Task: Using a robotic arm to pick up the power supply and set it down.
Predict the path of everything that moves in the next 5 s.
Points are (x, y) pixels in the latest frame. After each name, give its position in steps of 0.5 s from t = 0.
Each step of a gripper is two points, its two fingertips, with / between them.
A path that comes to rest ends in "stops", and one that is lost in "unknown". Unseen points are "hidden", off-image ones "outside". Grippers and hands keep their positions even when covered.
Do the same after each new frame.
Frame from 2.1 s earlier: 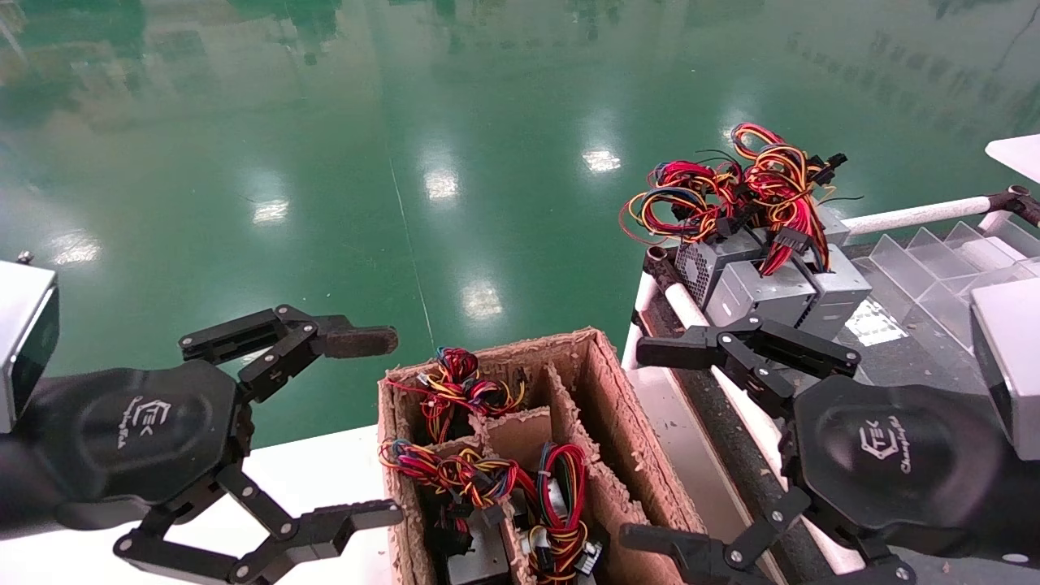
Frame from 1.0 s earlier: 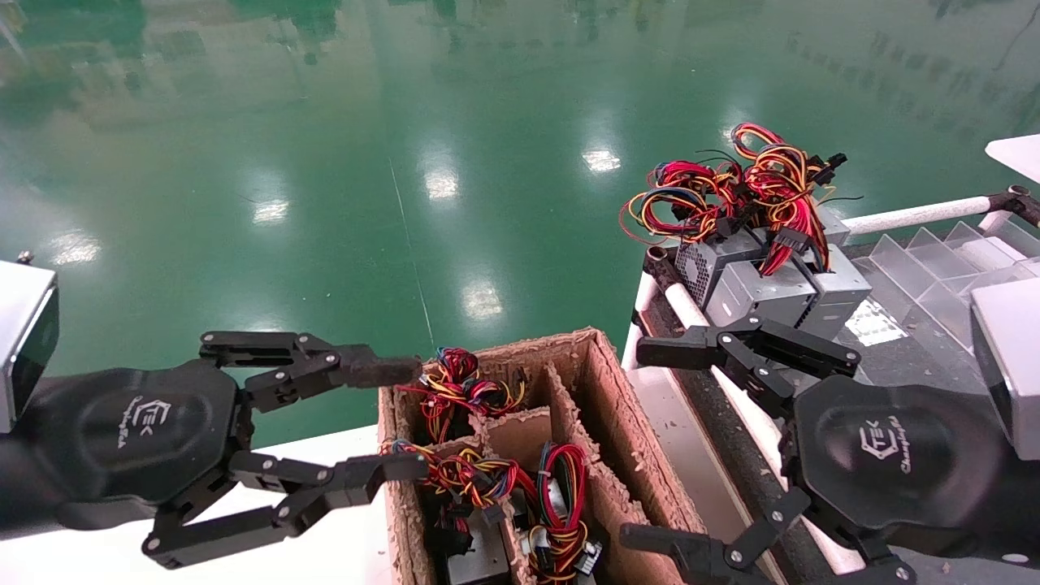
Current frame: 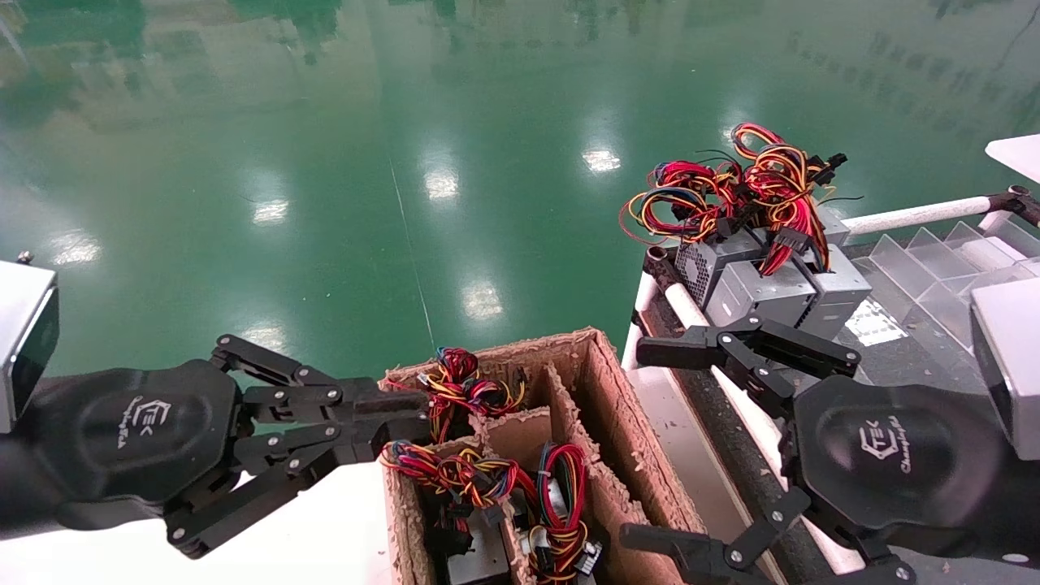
gray power supply with colored cables: (564, 554) (564, 554) (564, 554) (564, 554) (564, 554) (564, 554) (564, 554) (563, 551) (562, 541) (565, 506) (569, 454)
robot's left gripper: (411, 364)/(411, 350) (408, 381)/(408, 335) (394, 419)/(395, 305) (378, 445)/(381, 289) stops
robot's right gripper: (631, 536)/(637, 395) (608, 483)/(626, 380) (581, 471)/(588, 385) (573, 500)/(559, 420) (567, 496)/(546, 423) (558, 491)/(536, 424) (554, 490)/(536, 437) (545, 468)/(536, 441) (534, 432)/(530, 421) (528, 390)/(526, 380) (544, 318)/(545, 306)

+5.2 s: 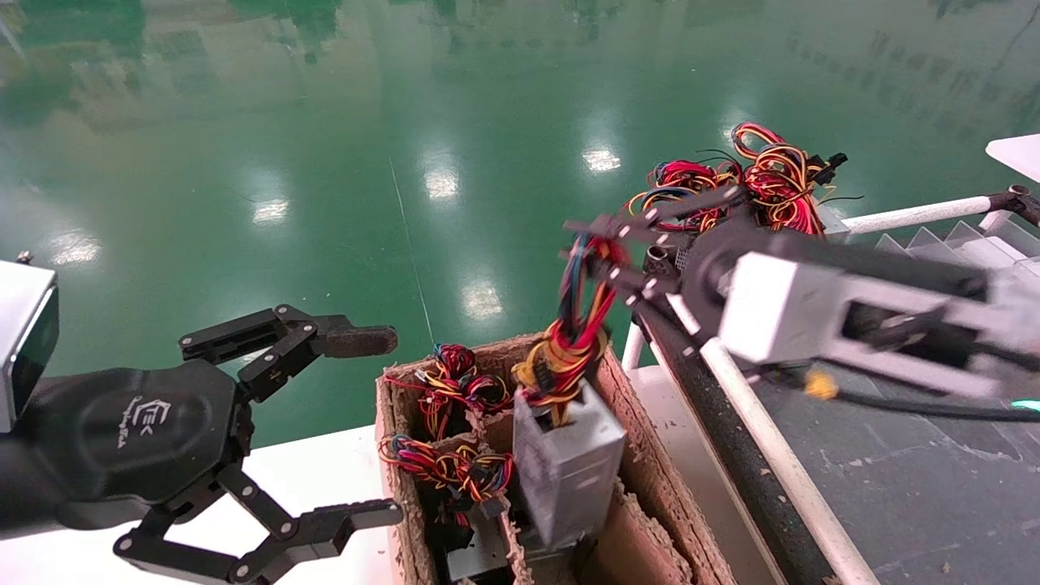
gray power supply with colored cables: (570, 434) (600, 349) (693, 324) (782, 315) (857, 325) (907, 321) (894, 308) (871, 295) (860, 287) stops
robot's right gripper: (565, 276)/(567, 262) (644, 168)/(650, 152) (754, 125)/(762, 110) (858, 131)/(868, 117) (959, 146)/(970, 133) (1003, 174)/(1014, 164) (974, 171)/(983, 162) (925, 157)/(934, 147) (891, 151)/(899, 142) (884, 144)/(892, 136) (883, 160)/(893, 150)

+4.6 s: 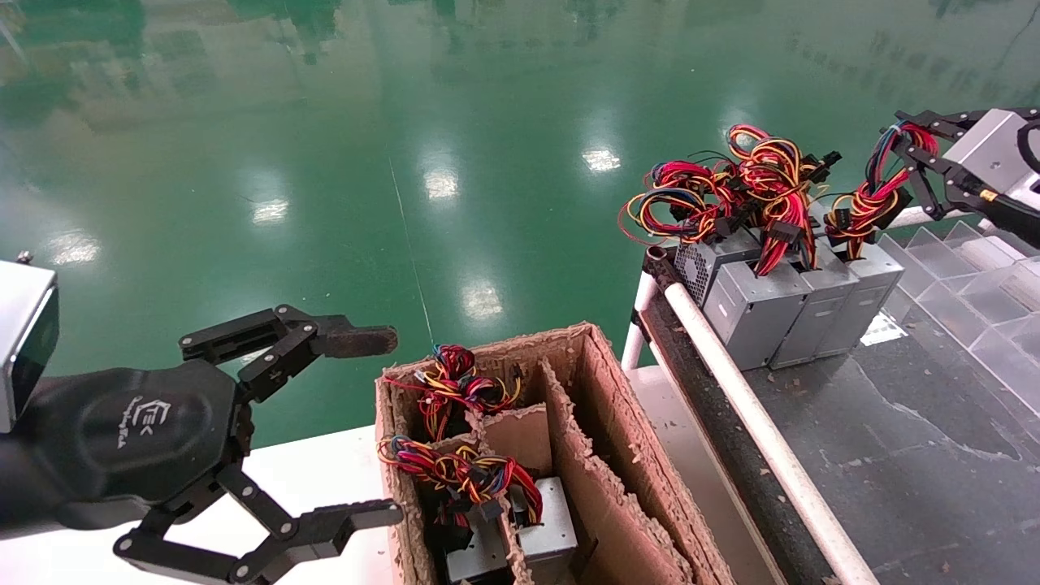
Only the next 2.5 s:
robot's right gripper: (884, 147)/(892, 138) (883, 164)/(893, 153) (881, 178)/(905, 150) (889, 159)/(946, 106) (908, 102)/(982, 51) (883, 119)/(951, 60)

